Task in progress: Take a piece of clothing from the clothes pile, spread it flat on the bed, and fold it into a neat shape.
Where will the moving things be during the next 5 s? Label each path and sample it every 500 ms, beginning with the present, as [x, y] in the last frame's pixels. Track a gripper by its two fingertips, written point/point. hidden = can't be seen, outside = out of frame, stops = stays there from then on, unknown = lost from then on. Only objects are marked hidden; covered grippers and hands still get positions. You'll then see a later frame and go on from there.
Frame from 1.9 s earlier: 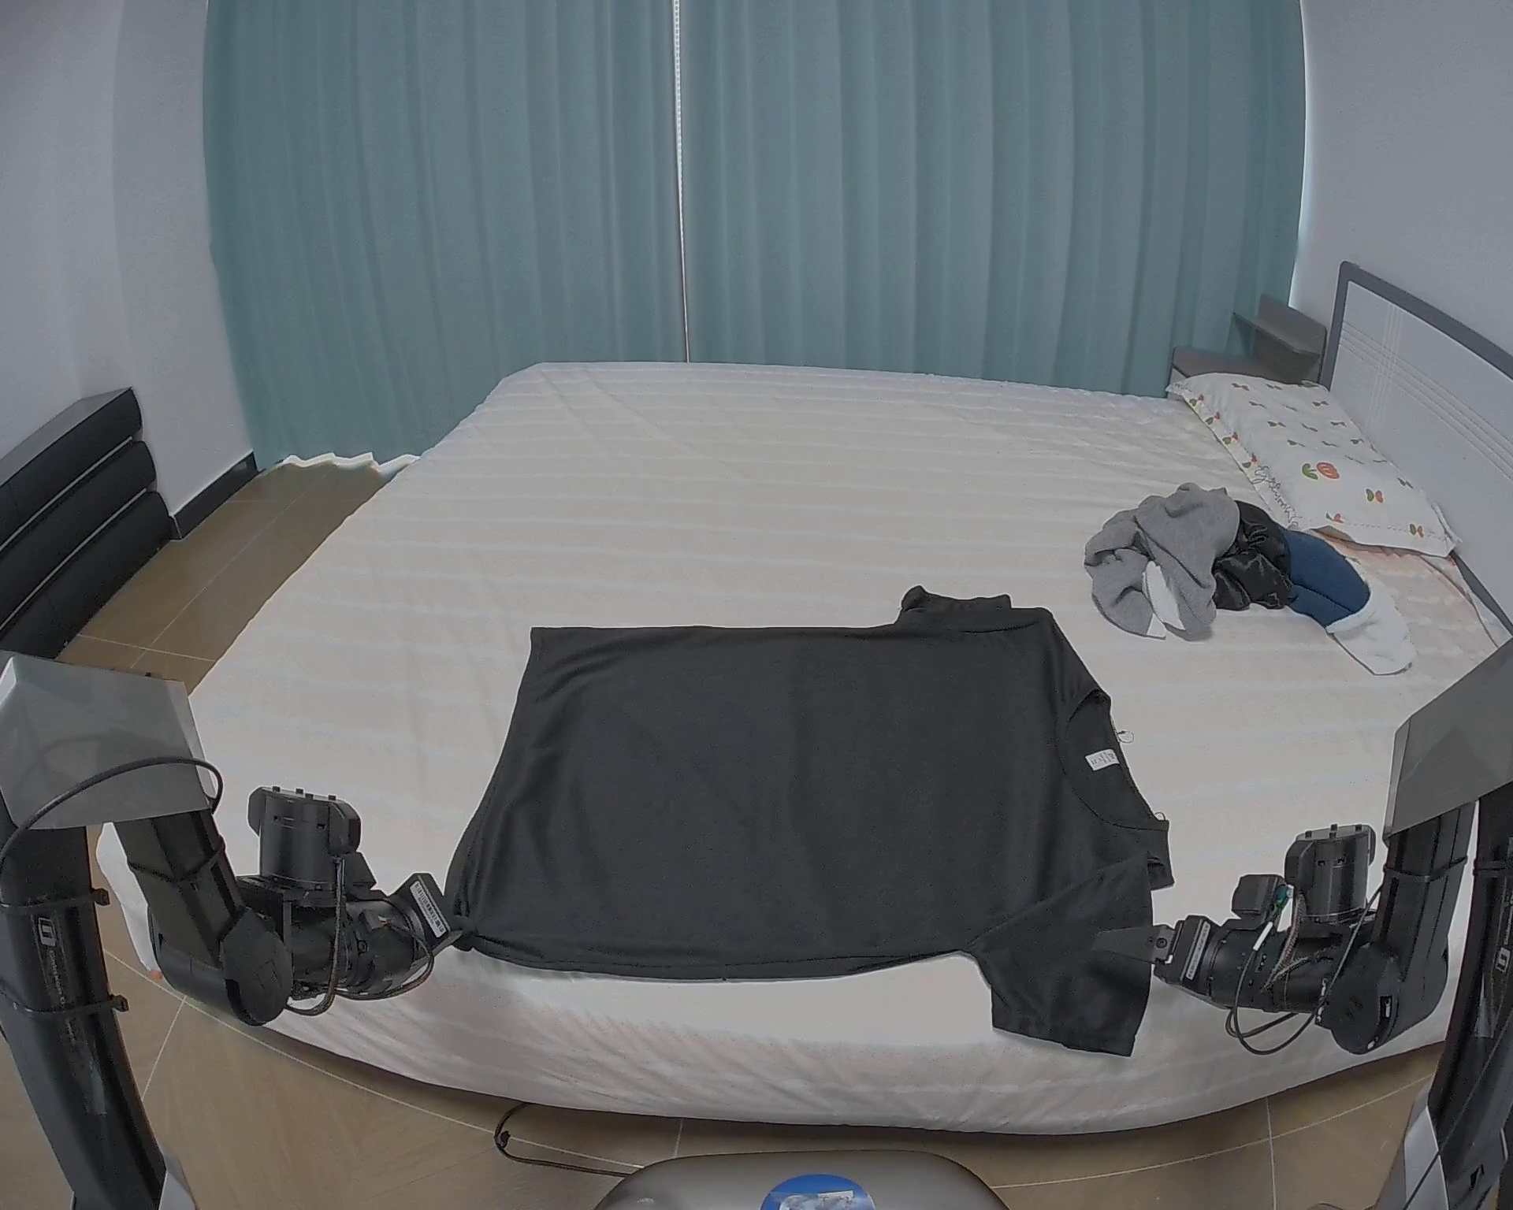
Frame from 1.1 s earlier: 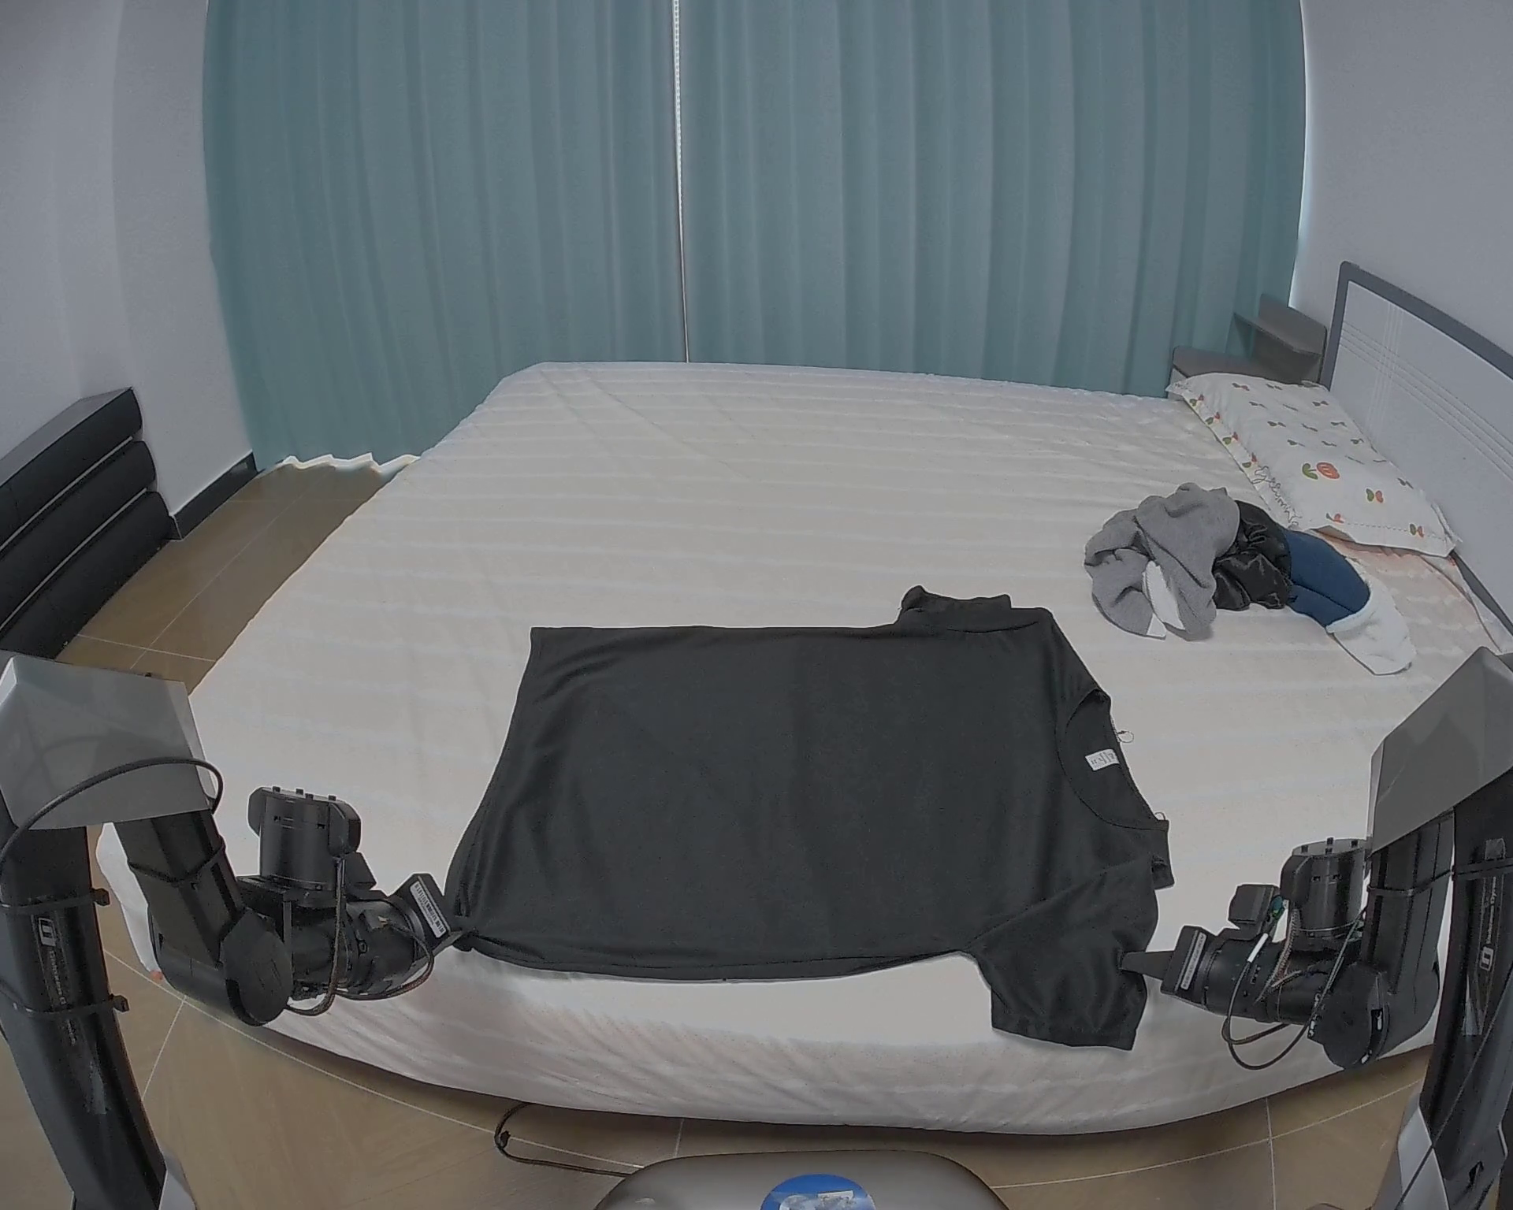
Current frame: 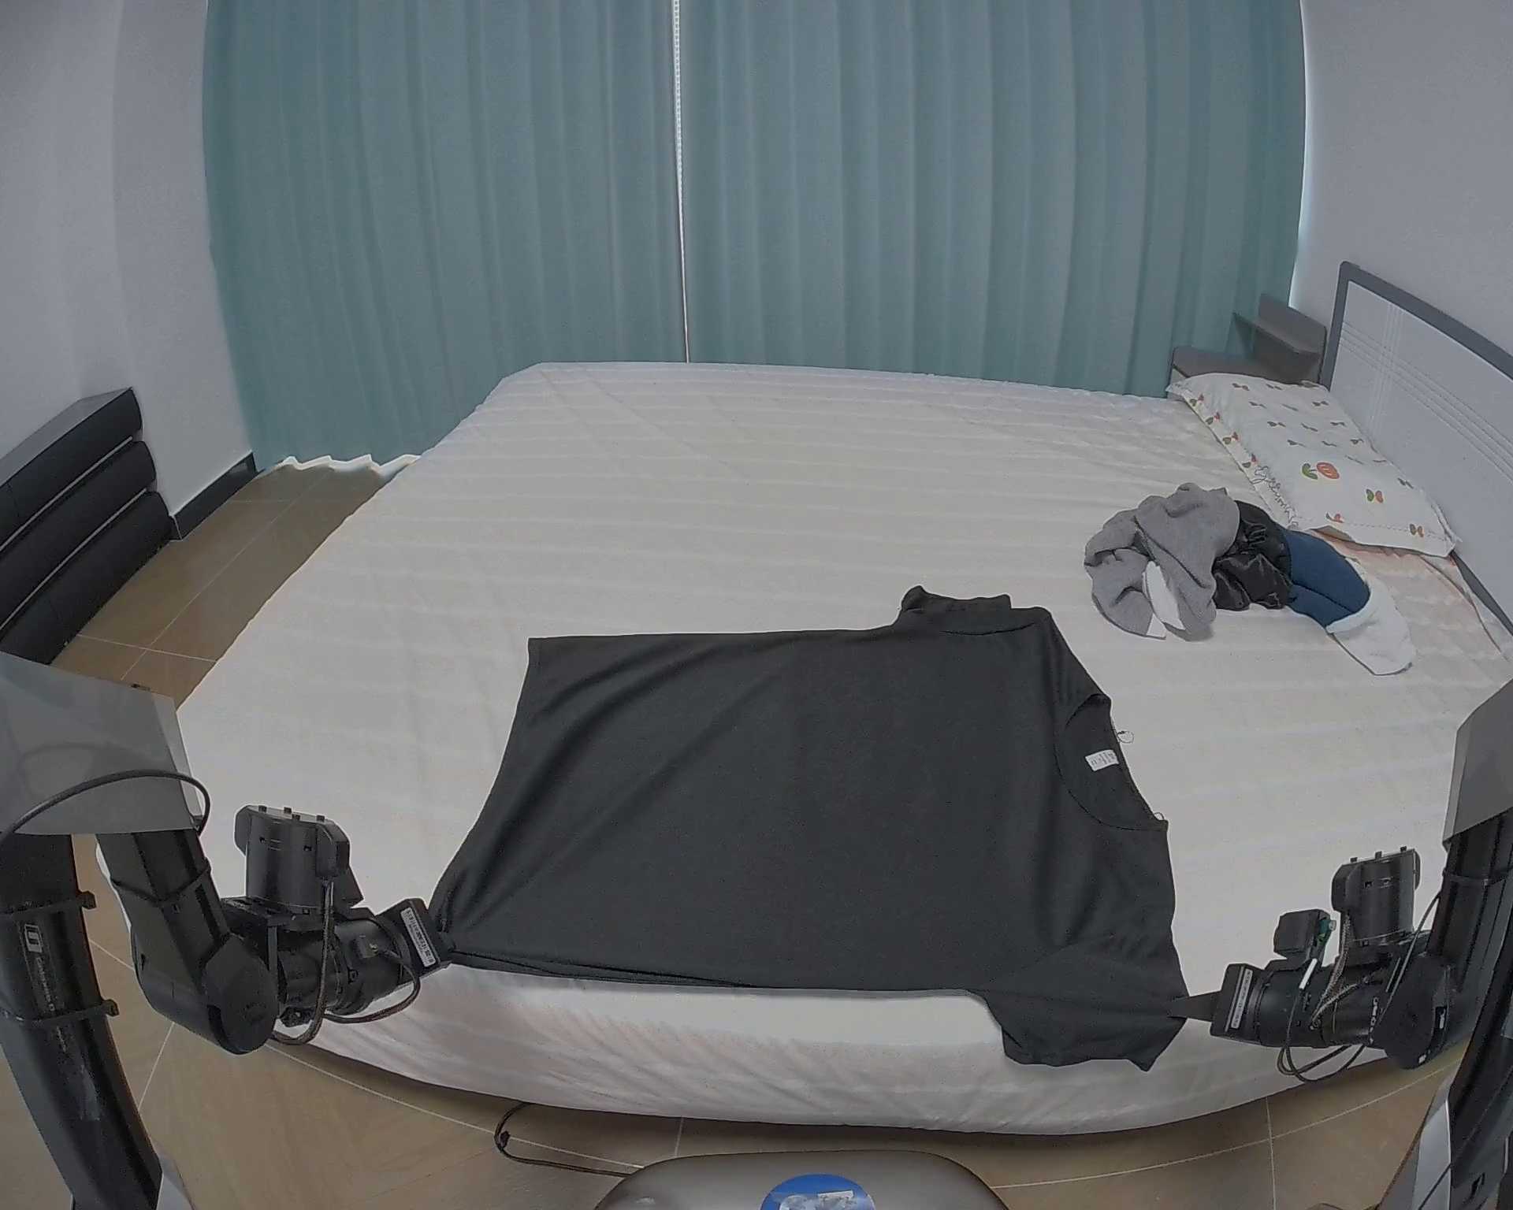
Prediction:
black t-shirt: [832, 818] [835, 821] [838, 825] [839, 828] [838, 830] [837, 833] [838, 840] [840, 855] [842, 870] [839, 844] [835, 818]
robot's left gripper: [440, 945]/[445, 943] [421, 970]/[491, 936] [443, 969]/[525, 952] [463, 971]/[547, 971] [498, 976]/[504, 975] [479, 984]/[485, 984] [456, 977]/[462, 977] [454, 995]/[460, 996] [447, 1029]/[454, 1031] [445, 937]/[451, 937] [459, 866]/[464, 863]
robot's right gripper: [1181, 999]/[1184, 1000] [1196, 1002]/[1200, 1002] [1196, 996]/[1200, 996] [1196, 990]/[1199, 991] [1196, 990]/[1199, 990] [1194, 1008]/[1197, 1008] [1214, 1012]/[1217, 1013] [1219, 1050]/[1222, 1049] [1224, 1051]/[1228, 1051] [1231, 956]/[1234, 956] [1199, 864]/[1202, 866]

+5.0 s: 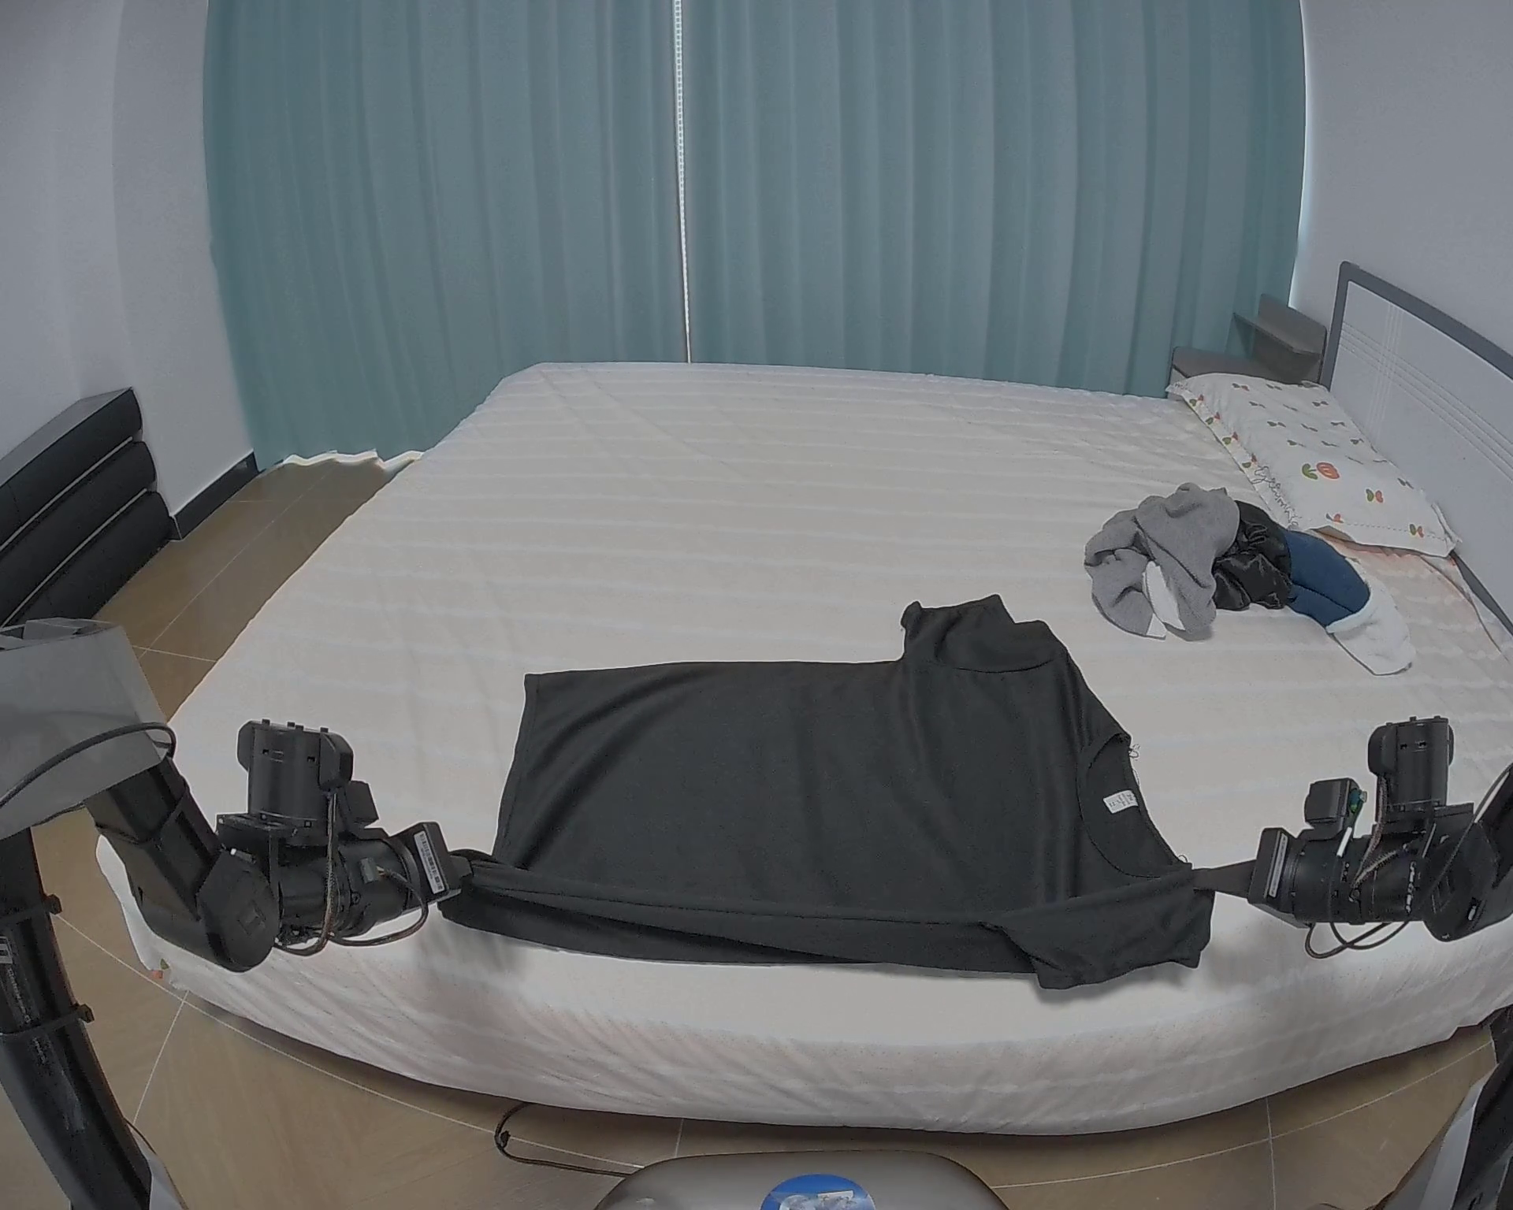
black t-shirt: [835, 818] [829, 804] [827, 800] [827, 801] [827, 804] [828, 807] [829, 814] [829, 824] [826, 846] [804, 858] [799, 860]
robot's left gripper: [459, 866]/[464, 863] [449, 855]/[455, 852] [458, 869]/[464, 866] [467, 850]/[473, 847] [491, 827]/[496, 823] [481, 846]/[538, 793] [444, 839]/[507, 766] [439, 851]/[500, 773] [459, 869]/[517, 786] [439, 878]/[509, 806] [417, 903]/[495, 840]
robot's right gripper: [1199, 864]/[1202, 866] [1198, 828]/[1201, 830] [1229, 794]/[1232, 796] [1213, 796]/[1216, 799] [1174, 794]/[1177, 797] [1126, 790]/[1168, 830] [1138, 766]/[1179, 838] [1142, 779]/[1176, 865] [1134, 791]/[1170, 877] stops

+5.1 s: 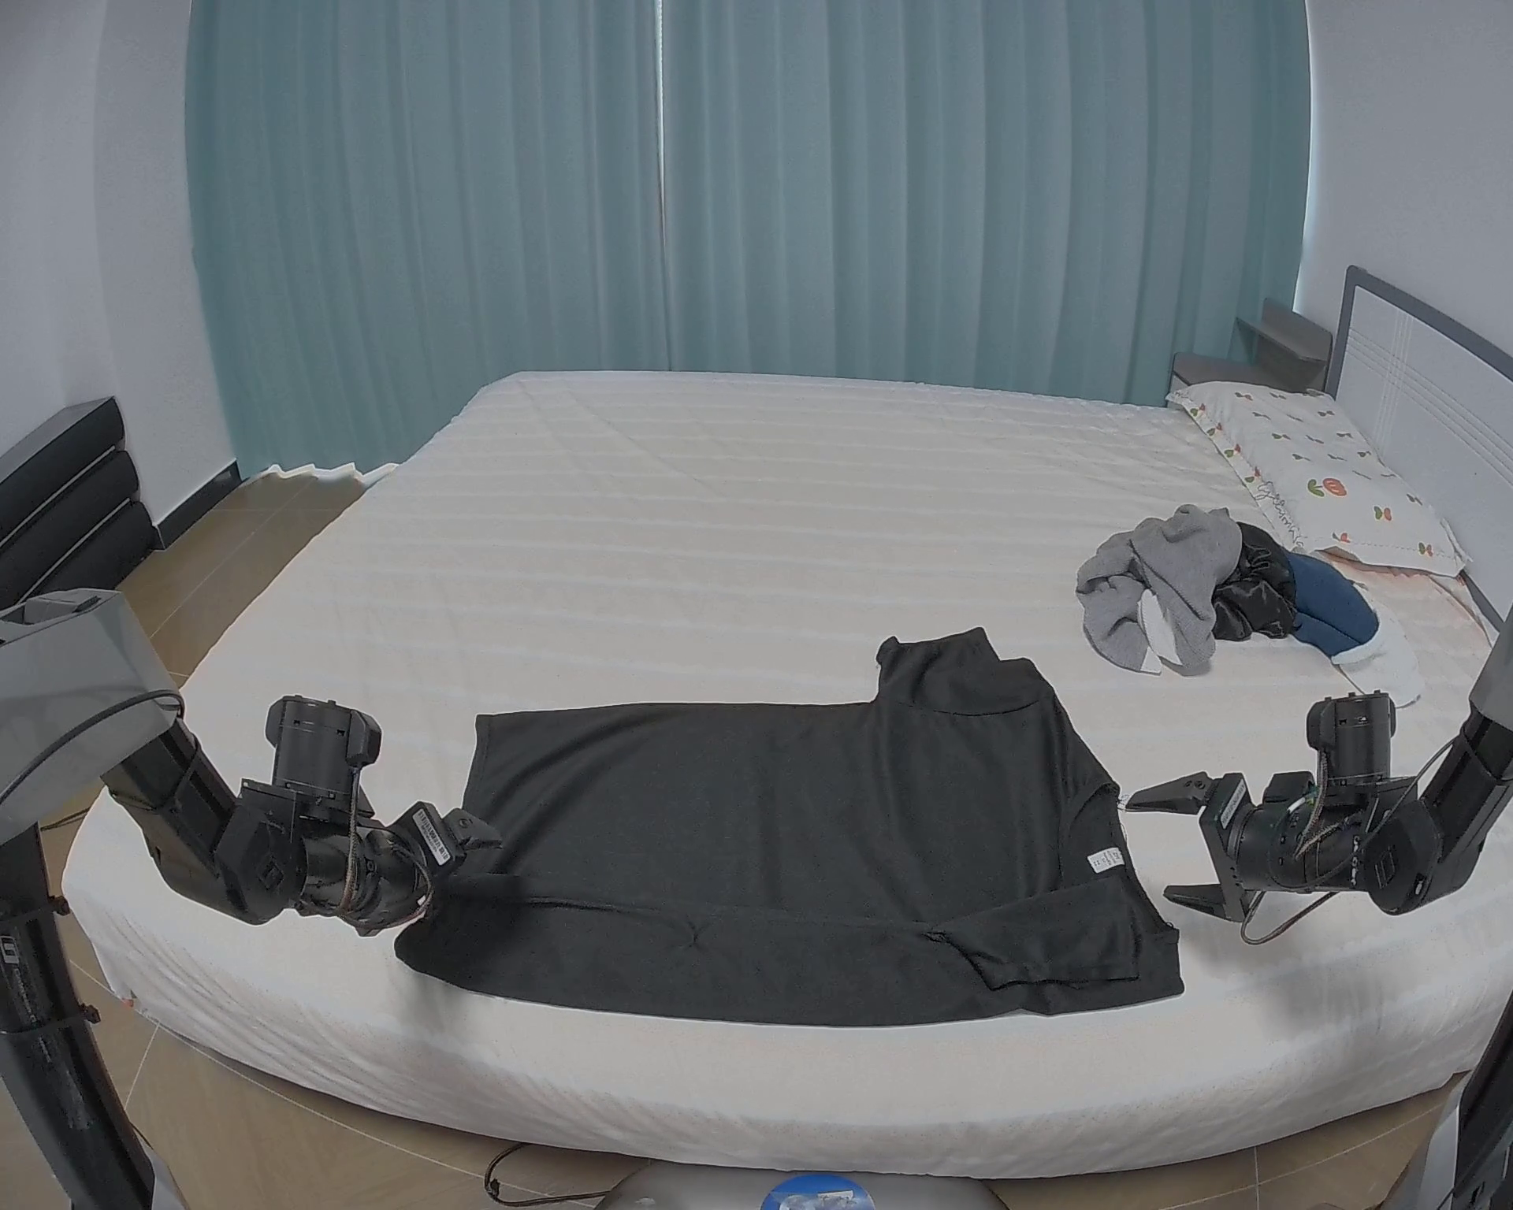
robot's left gripper: [418, 904]/[495, 842] [436, 867]/[441, 863] [425, 853]/[429, 849] [427, 855]/[432, 851] [427, 857]/[432, 853] [427, 861]/[432, 857] [417, 855]/[421, 851] [399, 880]/[403, 876] [380, 886]/[385, 882] [355, 883]/[361, 879] [362, 867]/[367, 863]
robot's right gripper: [1134, 794]/[1169, 879] [1134, 794]/[1170, 876] [1132, 788]/[1168, 870] [1083, 809]/[1139, 857] [1057, 853]/[1119, 878] [1105, 873]/[1109, 874] [1135, 847]/[1139, 848] [1184, 843]/[1187, 845] [1207, 861]/[1209, 863] [1211, 881]/[1214, 882] [1196, 847]/[1199, 848]

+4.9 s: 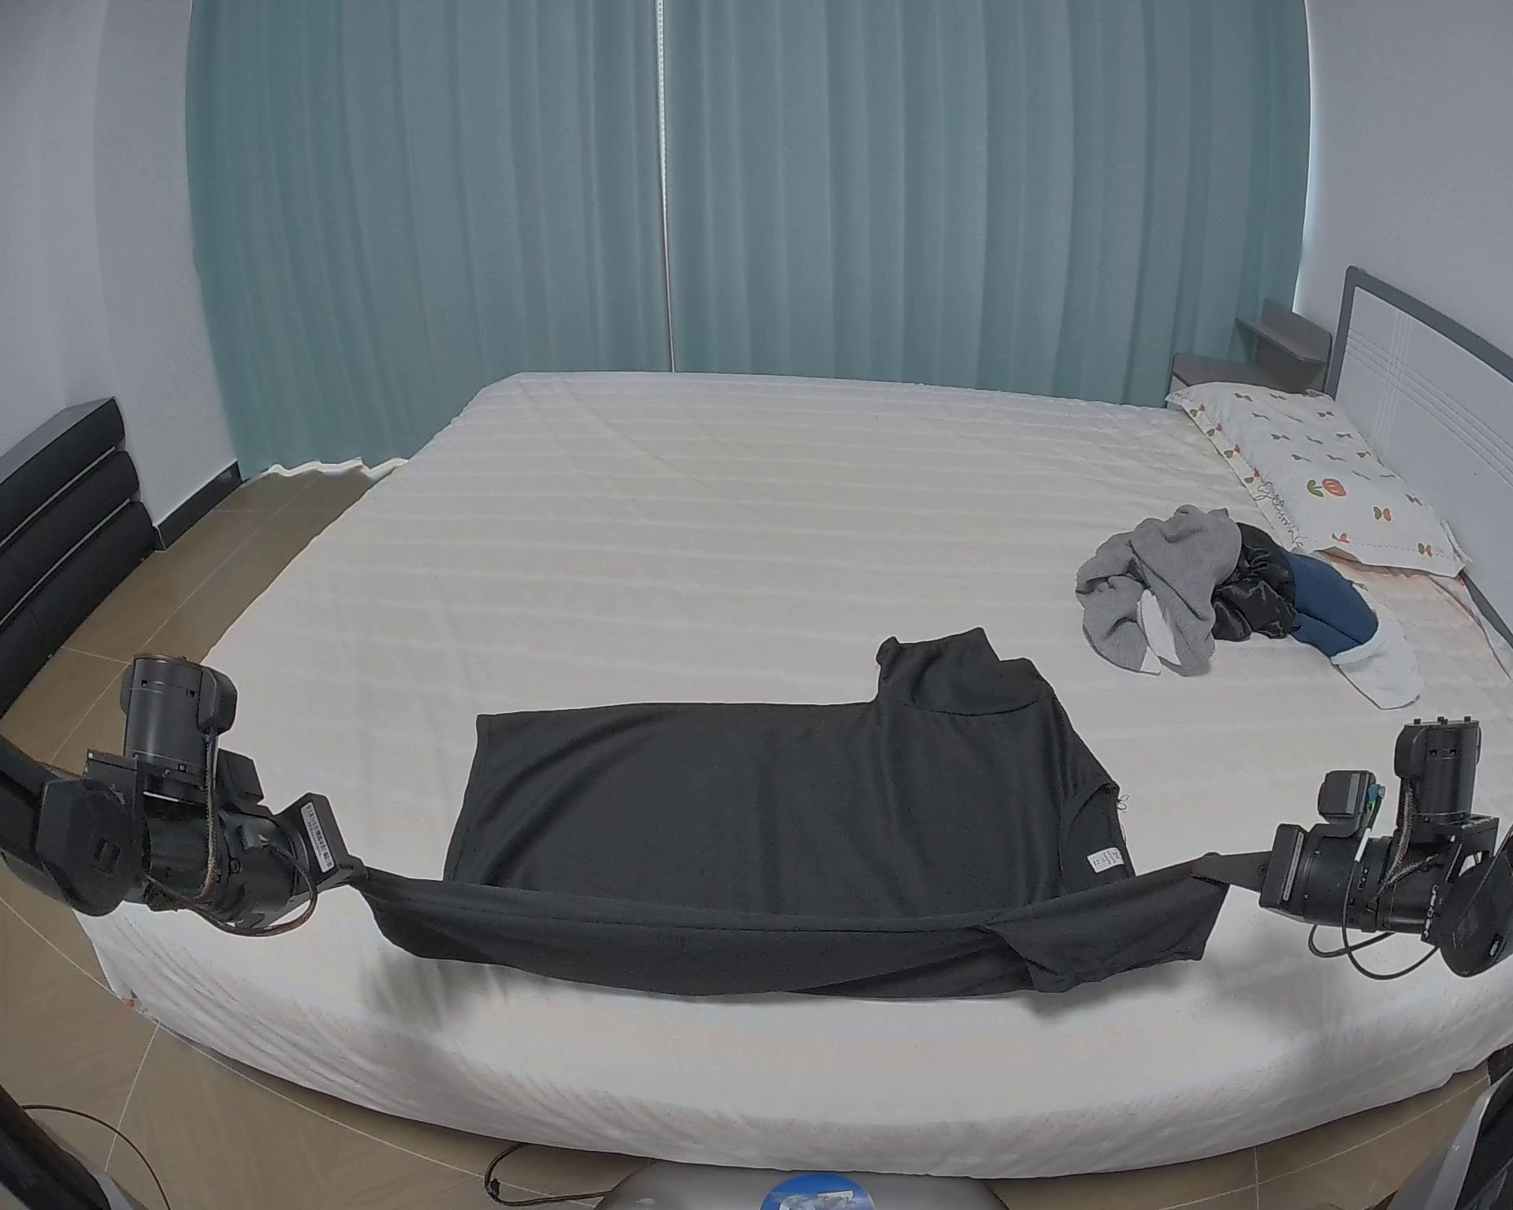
black t-shirt: [799, 846] [799, 846] [799, 844] [799, 844] [799, 844] [799, 860] [799, 874] [799, 877] [799, 884] stops
robot's left gripper: [357, 872]/[363, 868] [390, 850]/[395, 847] [421, 843]/[426, 840] [432, 850]/[461, 829] [401, 863]/[474, 800] [388, 877]/[459, 807] [402, 812]/[464, 733] [415, 809]/[470, 727] [419, 800]/[476, 720] [442, 777]/[507, 716] [461, 750]/[524, 703]
robot's right gripper: [1201, 852]/[1203, 854] [1165, 822]/[1168, 823] [1136, 816]/[1140, 817] [1116, 823]/[1128, 829] [1106, 787]/[1157, 839] [1126, 771]/[1162, 846] [1109, 791]/[1143, 868] [1108, 794]/[1141, 871] [1105, 797]/[1140, 873] [1103, 793]/[1137, 868] [1099, 810]/[1132, 883]

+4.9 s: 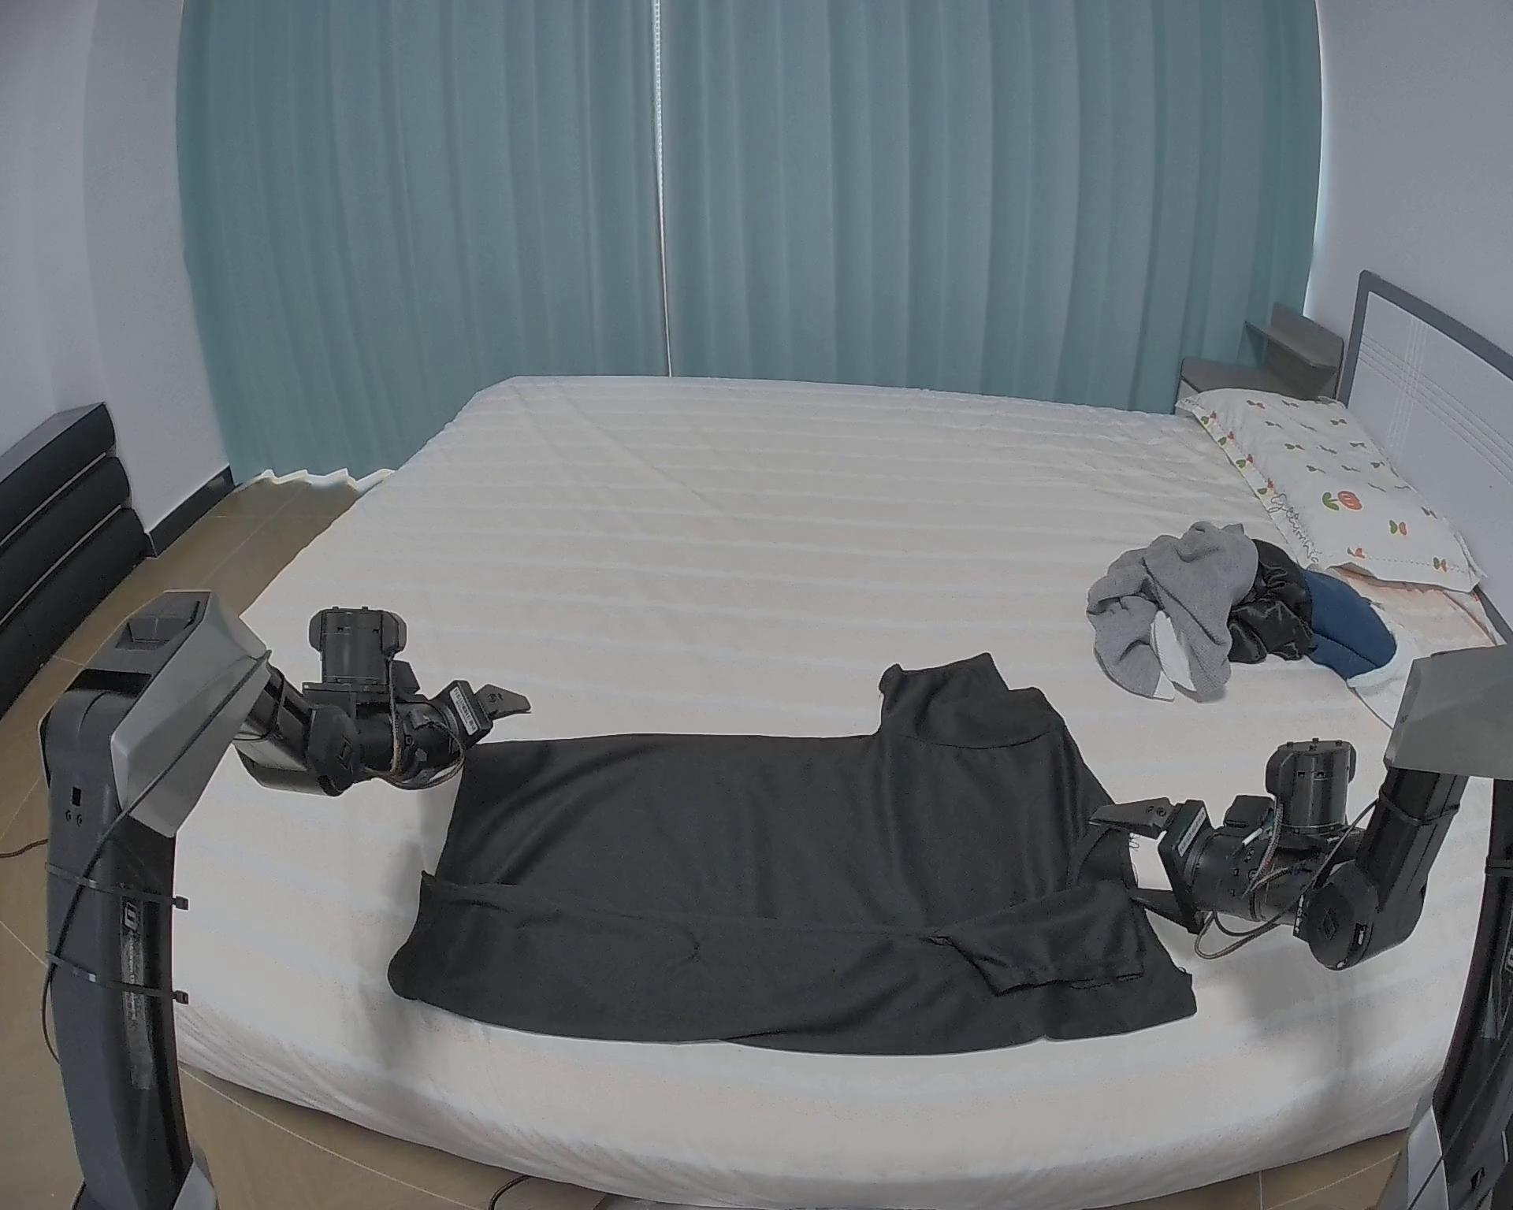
robot's left gripper: [460, 753]/[524, 704] [456, 757]/[520, 711] [472, 723]/[475, 720] [467, 716]/[470, 713] [461, 722]/[464, 719] [460, 723]/[463, 720] [449, 700]/[453, 696] [440, 688]/[444, 685] [434, 690]/[437, 687] [441, 674]/[444, 671] [467, 720]/[525, 664]
robot's right gripper: [1100, 808]/[1133, 882] [1097, 813]/[1130, 886] [1106, 750]/[1141, 823] [1047, 662]/[1105, 710] [1007, 666]/[1071, 697] [1040, 695]/[1043, 697] [1067, 658]/[1070, 660] [1091, 652]/[1094, 654] [1096, 661]/[1099, 663] [1096, 681]/[1099, 683] [1088, 684]/[1091, 687]

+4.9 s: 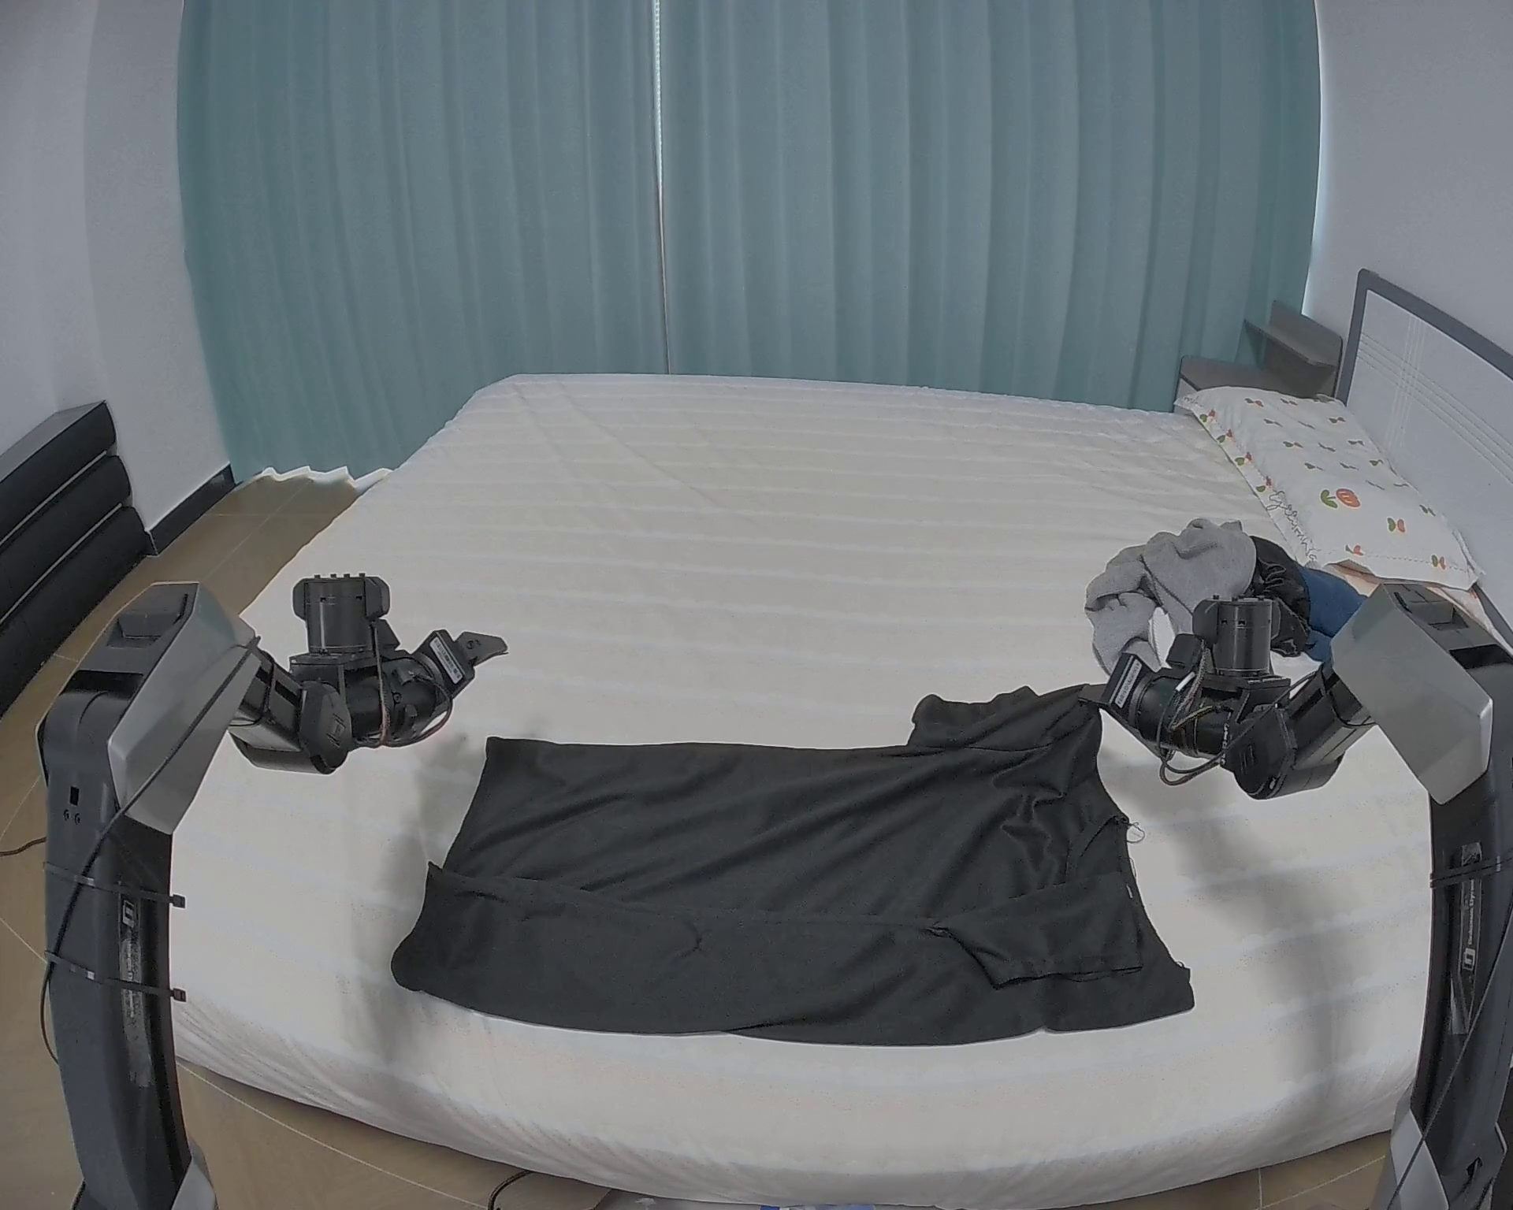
black t-shirt: [806, 881] [806, 881] [806, 881] [799, 870] [792, 858] [788, 852] [790, 858] [795, 881] [799, 905] stops
robot's left gripper: [457, 710]/[514, 654] [485, 738]/[543, 686] [504, 737]/[508, 734] [461, 697]/[464, 694] [446, 666]/[449, 663] [441, 660]/[444, 656] [436, 671]/[439, 667] [428, 735]/[432, 732] [425, 817]/[429, 814] [427, 866]/[432, 864] [395, 888]/[477, 853]
robot's right gripper: [1088, 684]/[1091, 686] [1085, 688]/[1088, 690] [1083, 686]/[1086, 689] [1085, 668]/[1088, 670] [1089, 645]/[1092, 648] [1086, 645]/[1089, 648] [1094, 666]/[1097, 668] [1106, 710]/[1109, 712] [1122, 800]/[1125, 802] [1118, 841]/[1121, 842] [1094, 806]/[1160, 833]

